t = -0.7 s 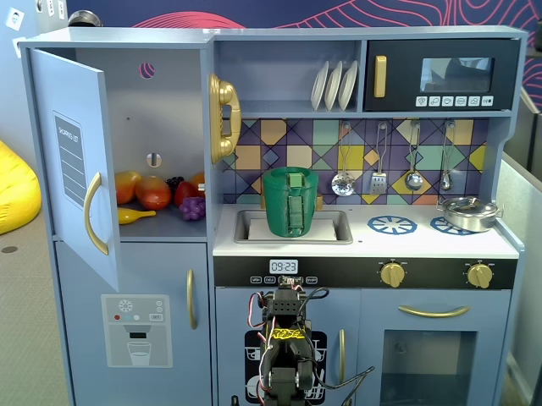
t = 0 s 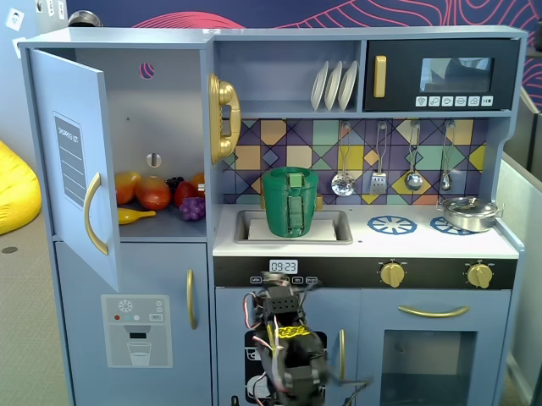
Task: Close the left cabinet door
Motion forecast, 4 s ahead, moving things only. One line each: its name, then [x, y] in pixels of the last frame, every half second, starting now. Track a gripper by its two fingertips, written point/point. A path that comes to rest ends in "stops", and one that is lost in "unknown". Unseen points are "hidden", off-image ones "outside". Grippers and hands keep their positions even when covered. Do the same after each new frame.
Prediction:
blue cabinet door with shopping list: [75, 159] [75, 159] [75, 159] [77, 159] [91, 155] [110, 147] [122, 143] stops
black robot gripper: [273, 295]/[263, 297] [149, 324]/[144, 331] [66, 323]/[62, 334] [43, 293]/[38, 304] [78, 265]/[72, 276] [140, 244]/[132, 254] [196, 242]/[187, 250] [245, 270]/[235, 274] [293, 298]/[284, 298]

